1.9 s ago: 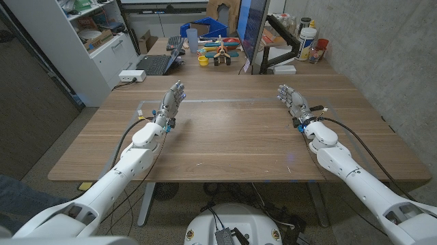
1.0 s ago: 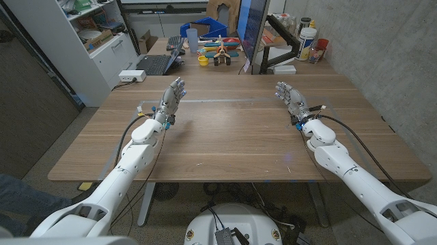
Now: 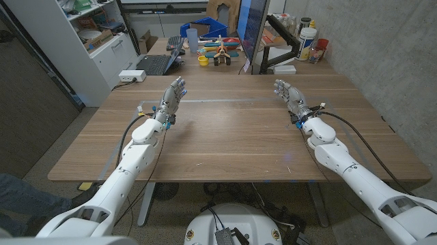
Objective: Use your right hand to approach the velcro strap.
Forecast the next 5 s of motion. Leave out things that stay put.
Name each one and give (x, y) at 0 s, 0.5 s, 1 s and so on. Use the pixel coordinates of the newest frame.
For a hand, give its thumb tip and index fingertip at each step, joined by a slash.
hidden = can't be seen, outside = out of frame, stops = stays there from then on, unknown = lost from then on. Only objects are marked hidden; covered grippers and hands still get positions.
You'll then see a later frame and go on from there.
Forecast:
right robot hand: (285, 91)/(279, 80) (285, 88)/(279, 77) (286, 86)/(280, 76) (287, 84)/(281, 74) (287, 83)/(282, 73) (288, 82)/(283, 72) (288, 80)/(283, 71) (286, 78)/(283, 71) (285, 76)/(284, 70) stops

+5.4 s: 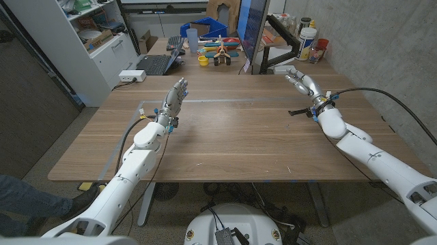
right robot hand: (285, 76)/(287, 69) (286, 78)/(288, 71) (286, 80)/(289, 72) (286, 81)/(288, 74) (286, 84)/(287, 76) (285, 86)/(287, 78) (286, 88)/(288, 80) (287, 89)/(289, 82) (288, 91)/(291, 84) (290, 93)/(292, 86) (290, 95)/(292, 88)

